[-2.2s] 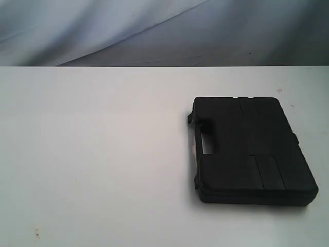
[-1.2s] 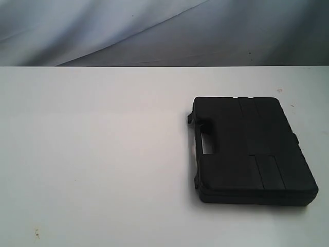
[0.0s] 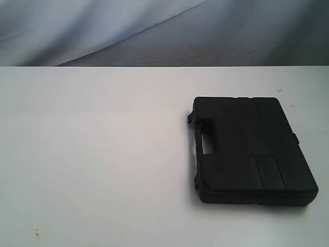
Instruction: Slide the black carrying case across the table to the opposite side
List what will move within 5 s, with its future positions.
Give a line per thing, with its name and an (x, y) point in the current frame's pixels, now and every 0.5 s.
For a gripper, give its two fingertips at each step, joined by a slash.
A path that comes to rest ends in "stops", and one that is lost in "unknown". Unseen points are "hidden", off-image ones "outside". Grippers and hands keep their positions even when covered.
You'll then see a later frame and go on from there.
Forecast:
black carrying case: (253, 149) (253, 149) (253, 149) (253, 149) (253, 149) (253, 149) (253, 149) (253, 149) (253, 149) (248, 149) (236, 148)
robot's right gripper: outside outside outside outside (251, 134)/(251, 134) (192, 148)/(192, 148) (195, 125)/(195, 125) (185, 128)/(203, 125) (185, 143)/(203, 142) (187, 145)/(201, 145) (191, 145)/(199, 145)

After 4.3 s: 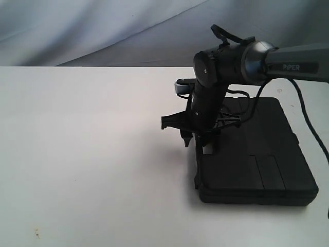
black carrying case: (253, 149) (241, 148) (229, 147) (217, 146) (201, 145) (183, 142) (180, 141) (180, 141) (182, 141) (186, 141) (188, 141)
robot's right gripper: (185, 145)/(202, 145) (191, 145)/(199, 145) (186, 144)/(194, 144) (160, 143)/(168, 144) (147, 147)/(155, 147) (129, 141)/(137, 142) (130, 136)/(138, 138) (128, 136)/(139, 138) (133, 132)/(144, 134) (140, 99)/(151, 100) (165, 41)/(165, 41)

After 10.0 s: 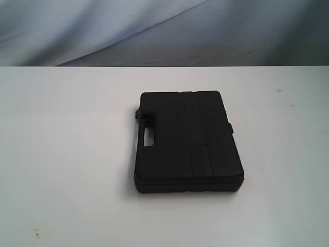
robot's left gripper: outside outside outside outside outside outside outside outside (22, 115)/(22, 115) (119, 116)/(119, 116) (139, 122)/(140, 122)

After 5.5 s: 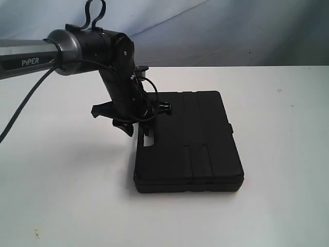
black carrying case: (188, 141) (187, 141) (185, 141) (176, 141) (143, 140) (113, 140) (90, 144) (82, 144) (76, 145) stops
robot's left gripper: (134, 135)/(151, 135) (136, 143)/(152, 143) (141, 144)/(148, 144) (136, 141)/(142, 141) (109, 135)/(115, 135) (73, 139)/(79, 140) (43, 145)/(50, 145) (37, 145)/(44, 146) (37, 145)/(44, 146) (35, 145)/(49, 146) (32, 133)/(46, 134)

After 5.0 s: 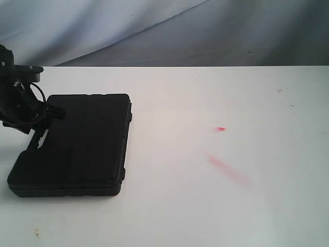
robot's left gripper: (32, 133)/(46, 134) (27, 93)/(27, 93) outside outside outside outside outside outside outside outside outside

